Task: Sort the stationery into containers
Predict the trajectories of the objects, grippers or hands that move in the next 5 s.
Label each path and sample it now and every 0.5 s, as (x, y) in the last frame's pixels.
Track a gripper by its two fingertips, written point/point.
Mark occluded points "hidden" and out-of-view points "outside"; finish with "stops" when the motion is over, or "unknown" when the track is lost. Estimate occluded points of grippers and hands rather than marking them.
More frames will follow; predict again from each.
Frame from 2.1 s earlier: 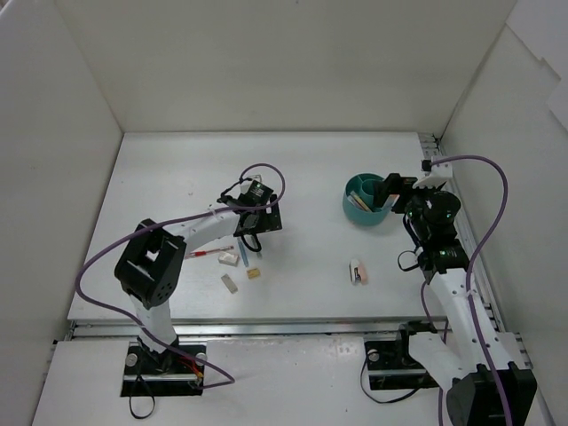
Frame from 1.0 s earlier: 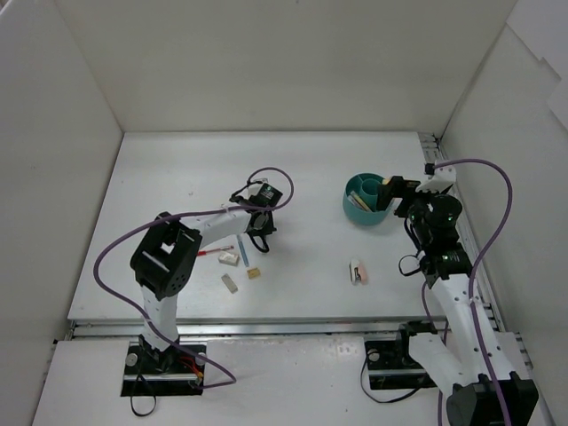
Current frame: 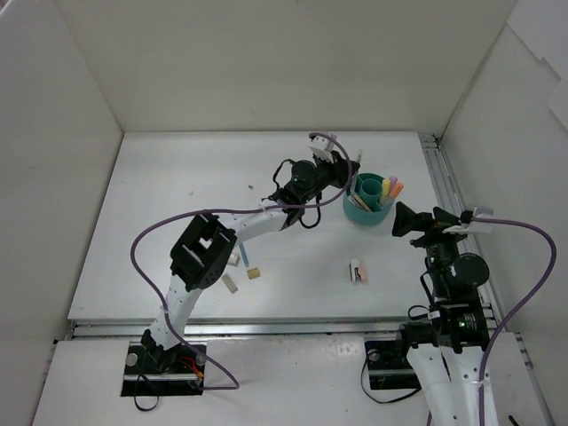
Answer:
grey pen: (357, 168) (370, 170) (363, 179) (360, 186) (356, 192) (353, 197) stops
light blue pen: (242, 250) hidden hidden hidden (242, 250) (242, 250) (242, 250) (242, 250) (243, 250) (250, 251) (282, 239)
robot's left gripper: (359, 163)/(359, 163) (369, 166)/(370, 166) (362, 176)/(363, 176) (359, 185)/(359, 185) (355, 187)/(360, 187) (334, 200)/(362, 204) (286, 155)/(319, 152) (165, 240)/(194, 221) (143, 266)/(170, 243) (145, 268)/(172, 245) (151, 264)/(178, 243)
robot's right gripper: (399, 202)/(431, 206) (401, 208)/(433, 214) (396, 209)/(427, 215) (395, 209)/(426, 214) (392, 209)/(423, 214) (390, 210)/(421, 214) (345, 203)/(373, 201) (252, 223)/(277, 210) (232, 235)/(256, 223) (242, 236)/(245, 235) (273, 228)/(274, 227)

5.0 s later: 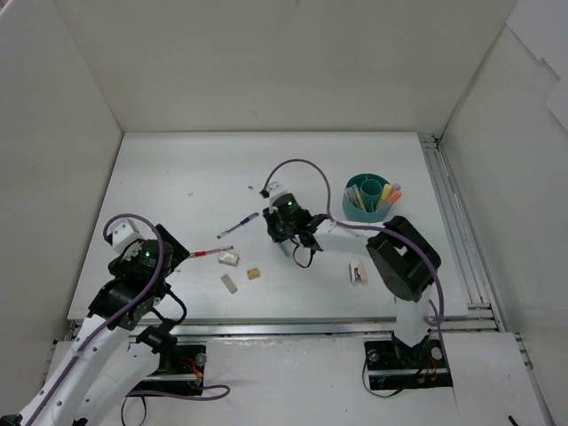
light blue pen: (279, 243) (333, 185) (354, 191) (354, 196) stops
blue-capped ballpoint pen: (238, 225) (238, 225) (238, 225) (238, 225) (238, 225) (238, 225) (238, 225) (241, 228) (249, 217) (298, 168) (344, 158)
robot's left gripper: (150, 265)/(177, 244) (167, 245)/(194, 228) (177, 239)/(204, 224) (178, 236)/(206, 221) (181, 234)/(210, 222) (223, 212)/(248, 221) (242, 211)/(261, 224) (251, 219)/(255, 221) (257, 217)/(258, 217) (310, 146)/(311, 147) (348, 141)/(349, 141)
robot's right gripper: (269, 232)/(270, 231) (322, 182)/(323, 181) (348, 183)/(349, 182) (346, 184)/(348, 182) (345, 189)/(358, 177) (346, 176)/(373, 160) (356, 186)/(385, 177) (366, 187)/(397, 181) (371, 186)/(404, 180) (385, 192)/(418, 193) (413, 197)/(445, 209)

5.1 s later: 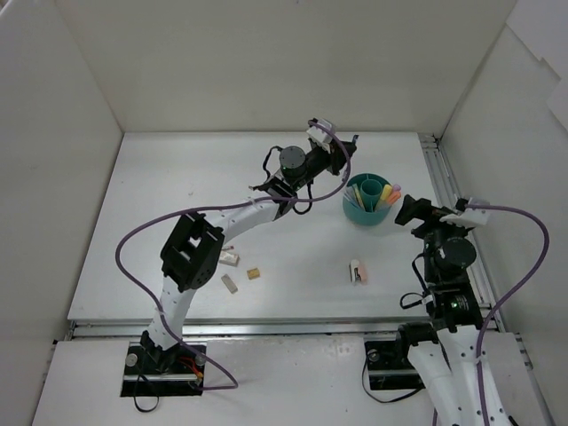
blue-capped ballpoint pen: (350, 158) (352, 161) (354, 175) (353, 176) (359, 172) (392, 155) (392, 161) (384, 166) (377, 172) (369, 176) (369, 176)
robot's left gripper: (353, 143)/(354, 144) (357, 148)/(358, 149) (361, 162)/(362, 163) (360, 161)/(360, 162) (347, 155)/(365, 176) (268, 164)/(295, 179) (211, 201)/(243, 204) (202, 211)/(233, 212) (195, 216)/(227, 216) (188, 233)/(219, 230) (178, 265)/(202, 245)
robot's right gripper: (407, 195)/(440, 205) (368, 165)/(397, 165) (358, 146)/(386, 140) (353, 150)/(363, 148) (357, 148)/(358, 148) (398, 127)/(399, 127) (390, 140)/(391, 140) (386, 137)/(387, 136) (378, 155)/(385, 155) (376, 137)/(407, 134) (371, 150)/(403, 144)

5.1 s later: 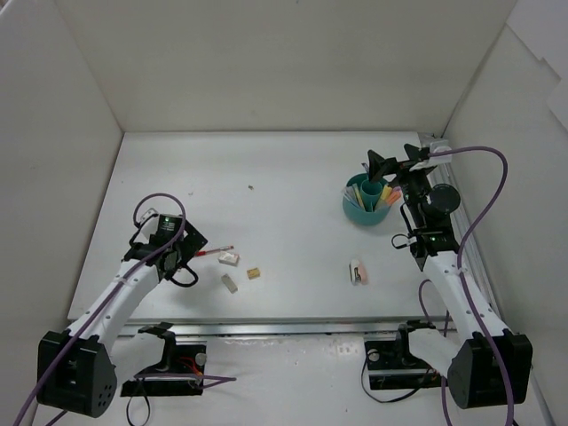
red pen: (209, 252) (209, 251) (210, 249) (211, 246) (211, 245) (211, 245) (213, 240) (234, 221) (282, 199) (287, 200) (289, 202)
robot's left gripper: (177, 265)/(200, 243) (183, 269)/(199, 243) (194, 253)/(201, 240) (199, 231)/(199, 231) (231, 184)/(231, 184) (197, 220)/(221, 203) (202, 244)/(212, 235) (223, 203)/(223, 202) (293, 192)/(293, 192) stops
robot's right gripper: (371, 150)/(404, 144) (376, 151)/(410, 147) (382, 153)/(417, 150) (386, 153)/(422, 150) (370, 161)/(403, 153) (355, 170)/(386, 160) (363, 171)/(396, 164) (365, 172)/(398, 165) (333, 167)/(357, 160) (296, 179)/(315, 177) (292, 183)/(294, 183)

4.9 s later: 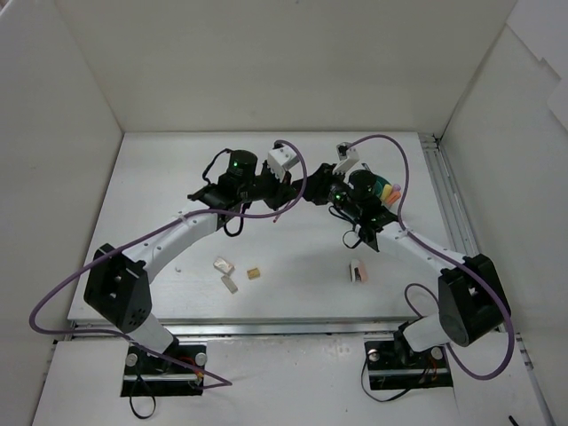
red pen: (288, 202) (310, 188) (352, 162) hidden hidden hidden hidden hidden (370, 171) stops
robot's left gripper: (297, 192)/(297, 193) (288, 180)/(306, 198) (238, 191)/(264, 205) (221, 210)/(248, 216) (219, 216)/(246, 220) (215, 222)/(243, 225) (210, 229)/(238, 230) (204, 252)/(232, 248) (183, 276)/(209, 261) (179, 280)/(205, 264) (185, 283)/(211, 268)
robot's right gripper: (293, 184)/(295, 183) (298, 178)/(298, 178) (372, 140)/(374, 140) (396, 145)/(397, 145) (387, 150)/(388, 150) (374, 156)/(384, 156) (341, 160)/(370, 152) (314, 185)/(343, 169) (258, 282)/(267, 255) (251, 286)/(255, 266) (259, 272)/(260, 268)

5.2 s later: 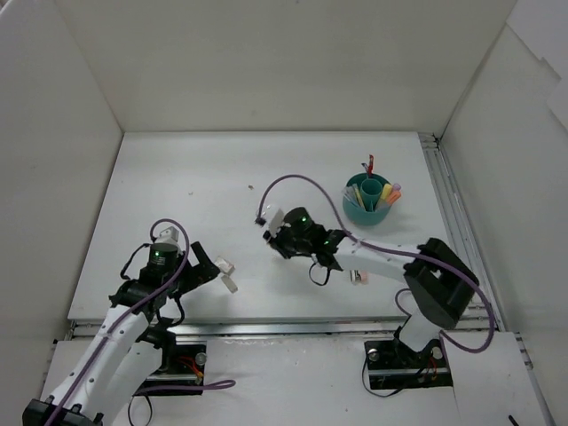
long grey eraser: (229, 283) (229, 283) (229, 283) (229, 283) (229, 283) (230, 283) (235, 282) hidden hidden hidden (279, 243)
robot's left gripper: (192, 283)/(217, 270) (213, 288)/(239, 280) (213, 284)/(240, 276) (213, 286)/(241, 277) (219, 288)/(237, 282) (226, 283)/(235, 279) (235, 278)/(235, 278) (226, 279)/(250, 276) (239, 281)/(242, 280) (259, 247)/(262, 249) (279, 245)/(281, 247)
robot's right gripper: (272, 245)/(274, 242) (365, 188)/(369, 187) (371, 183)/(375, 183) (364, 186)/(380, 184) (364, 174)/(396, 173) (365, 180)/(397, 179) (365, 186)/(397, 185) (360, 192)/(391, 190) (357, 193)/(388, 191) (321, 213)/(341, 206) (283, 239)/(296, 233)

